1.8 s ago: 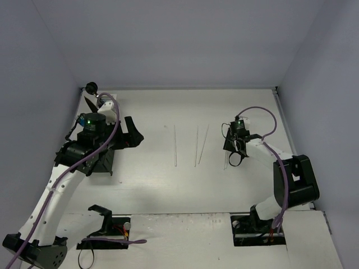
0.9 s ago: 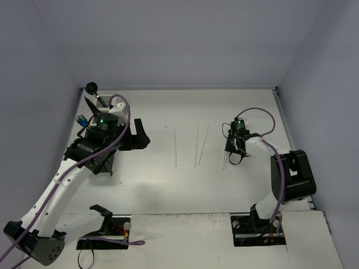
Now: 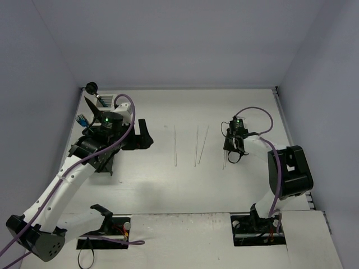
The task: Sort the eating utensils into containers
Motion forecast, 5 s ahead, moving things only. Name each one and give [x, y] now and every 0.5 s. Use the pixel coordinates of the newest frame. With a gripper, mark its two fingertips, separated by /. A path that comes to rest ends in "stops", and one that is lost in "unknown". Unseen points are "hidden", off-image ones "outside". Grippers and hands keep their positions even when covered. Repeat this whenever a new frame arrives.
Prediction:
white chopstick: [226, 147] [226, 143] [225, 142] [196, 129] [172, 134] [165, 132] [128, 133] [87, 139] [85, 144] [86, 146] hidden
robot's left gripper: [134, 142]/[153, 141] [135, 141]/[153, 141] [137, 142]/[155, 141] [162, 134]/[178, 135] [166, 128]/[181, 128] [165, 125]/[167, 125] [93, 120]/[95, 119] [78, 132]/[80, 131] [80, 139]/[87, 134] [96, 130]/[114, 124] [145, 139]/[162, 139]
robot's right gripper: [226, 148]/[230, 149] [224, 145]/[229, 146] [226, 145]/[228, 145] [200, 131]/[202, 131] [174, 140]/[175, 139] [169, 142]/[176, 136] [192, 136]/[211, 132] [204, 140]/[222, 139] [210, 148]/[226, 148] [218, 153]/[227, 154] [219, 151]/[221, 151]

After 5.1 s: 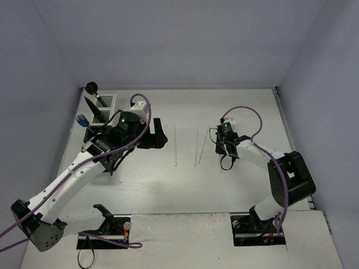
white chopstick: [219, 150] [195, 133] [183, 134] [158, 134] [93, 136] [81, 145] [79, 139] [84, 144] stops
robot's left gripper: [149, 138]/[167, 139] [174, 128]/[190, 129] [183, 124]/[186, 124] [160, 124]/[162, 123] [76, 132]/[78, 131] [74, 133]/[76, 132] [70, 124]/[72, 123] [77, 136]/[79, 135] [72, 139]/[83, 132] [82, 134]/[102, 125] [102, 133]/[120, 127]
robot's right gripper: [218, 150]/[220, 150] [193, 136]/[195, 135] [188, 140]/[189, 139] [181, 142]/[195, 134] [187, 140]/[203, 134] [192, 141]/[208, 136] [193, 142]/[209, 138] [195, 145]/[211, 141] [204, 142]/[220, 142] [202, 143]/[216, 145] [205, 145]/[211, 146]

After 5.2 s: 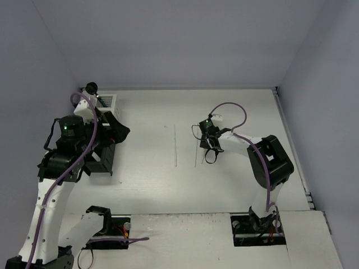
white chopstick: [205, 144] [206, 144] [197, 143] [180, 140] [169, 138] [115, 137] [81, 140] [85, 144] stops
white chopstick: [196, 146] [196, 146] [196, 146] [196, 146] [196, 146] [196, 146] [196, 146] [196, 146] [195, 146] [190, 144] [179, 137]
robot's left gripper: [110, 134]/[129, 129] [130, 136]/[149, 134] [154, 129]/[171, 128] [166, 124]/[180, 122] [168, 124]/[170, 124] [95, 118]/[97, 117] [68, 129]/[70, 128] [73, 138]/[81, 134] [81, 131]/[98, 122] [122, 133]/[138, 129] [150, 131]/[167, 129]
robot's right gripper: [205, 145]/[210, 146] [207, 145]/[209, 145] [189, 138]/[191, 137] [179, 143]/[180, 142] [171, 145]/[179, 138] [177, 138]/[195, 131] [184, 143]/[202, 138] [190, 146]/[206, 145] [191, 151]/[202, 151] [195, 149]/[197, 149] [179, 138]/[180, 137]

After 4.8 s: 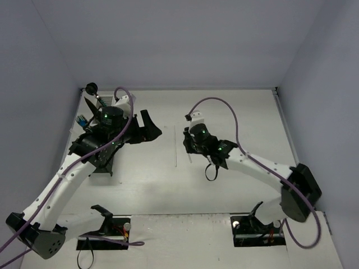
white chopstick: [186, 141] [173, 136] [160, 136] [110, 129] [82, 137] [85, 145] [85, 145] [85, 145] hidden [85, 145] [85, 145]
white chopstick: [175, 146] [175, 146] [175, 146] [175, 146] [175, 146] [175, 146] [176, 146] [179, 145] [175, 141] [169, 135] [164, 133]
robot's left gripper: [144, 134]/[161, 131] [159, 127]/[174, 125] [161, 124]/[163, 124] [90, 117]/[92, 116] [73, 128]/[75, 127] [73, 137]/[86, 131] [95, 136]/[112, 129] [124, 138]/[140, 134] [142, 129]/[158, 125] [150, 123]/[167, 119] [167, 122]/[169, 122]
robot's right gripper: [185, 142]/[186, 141] [172, 143]/[173, 142] [165, 147]/[174, 139] [166, 147]/[182, 138] [169, 149]/[185, 141] [171, 151]/[186, 147] [175, 154]/[185, 153] [180, 150]/[181, 150] [175, 142]/[176, 142] [173, 145]/[175, 144] [171, 145]/[172, 144]

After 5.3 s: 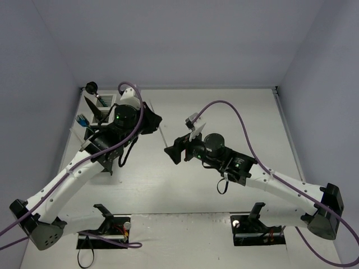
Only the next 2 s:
white chopstick: [160, 129] [89, 128] [86, 138] [86, 143] [86, 145]
robot's left gripper: [159, 119]/[161, 118] [79, 117]/[82, 116] [78, 128]/[80, 127] [72, 133]/[87, 126] [70, 137]/[96, 134]
robot's right gripper: [165, 149]/[178, 139] [179, 147]/[196, 137] [186, 149]/[203, 141] [192, 150]/[210, 142] [232, 133]/[258, 130]

